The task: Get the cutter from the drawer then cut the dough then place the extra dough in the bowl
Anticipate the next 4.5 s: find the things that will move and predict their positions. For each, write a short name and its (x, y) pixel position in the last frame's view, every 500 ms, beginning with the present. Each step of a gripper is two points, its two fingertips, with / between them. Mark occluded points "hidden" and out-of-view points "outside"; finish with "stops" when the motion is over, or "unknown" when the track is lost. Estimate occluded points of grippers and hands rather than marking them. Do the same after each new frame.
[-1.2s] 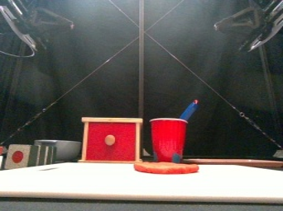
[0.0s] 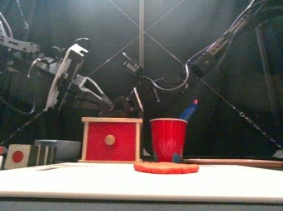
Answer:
red drawer with wooden knob: (112, 141) (112, 141) (112, 141) (112, 141) (112, 141) (112, 141) (113, 141) (106, 140) (101, 140) (100, 139)
green and white block with red dot: (29, 156) (29, 156) (29, 156) (29, 156) (29, 156) (29, 156) (29, 156) (25, 156) (19, 156) (19, 156)
left gripper: (113, 105)/(111, 109) (117, 112)/(112, 116) (119, 115)/(110, 129) (118, 124)/(107, 139) (116, 134)/(104, 150) (119, 136)/(110, 148) (119, 138)/(111, 147) (109, 136)/(100, 147) (105, 135)/(95, 147) (104, 135)/(95, 147)
right gripper: (107, 117)/(116, 122) (106, 121)/(115, 126) (106, 121)/(115, 126) (106, 120)/(114, 126) (105, 120)/(114, 125) (104, 119)/(113, 125) (103, 119)/(111, 124) (97, 118)/(106, 123) stops

